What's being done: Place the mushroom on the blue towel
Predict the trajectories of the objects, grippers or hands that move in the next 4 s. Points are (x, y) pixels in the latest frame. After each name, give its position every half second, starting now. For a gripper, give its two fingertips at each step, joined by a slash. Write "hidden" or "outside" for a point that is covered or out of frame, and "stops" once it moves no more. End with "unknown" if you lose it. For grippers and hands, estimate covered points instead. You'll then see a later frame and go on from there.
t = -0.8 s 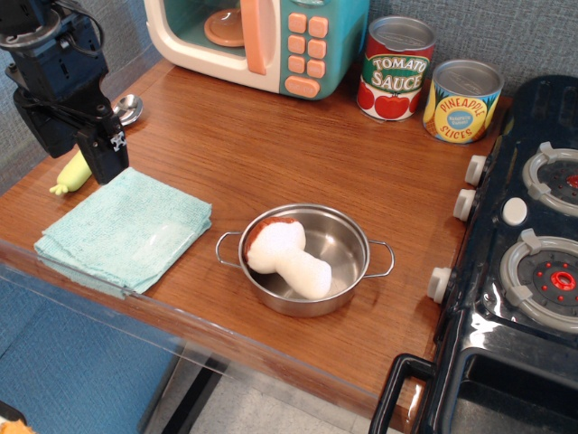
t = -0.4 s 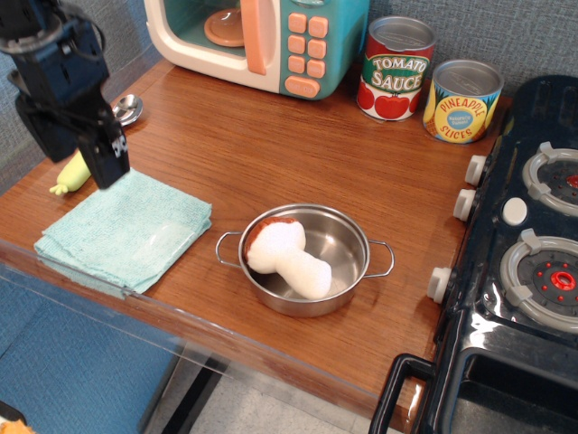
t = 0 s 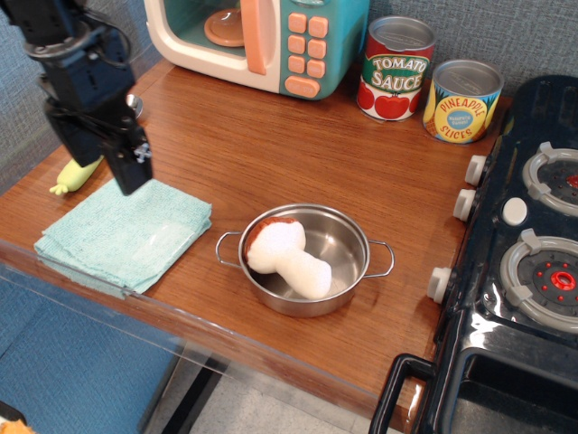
white plush mushroom with brown cap: (285, 258) (285, 258) (285, 258) (285, 258) (286, 260) (285, 253) (216, 208) (121, 206) (72, 230)
black robot gripper: (87, 164)/(134, 190) (197, 173)/(236, 209) (244, 192)/(279, 234) (254, 210)/(286, 254) (257, 222)/(280, 252) (261, 221)/(275, 236) (191, 178)/(202, 189) (93, 167)/(108, 179) (42, 171)/(64, 184)

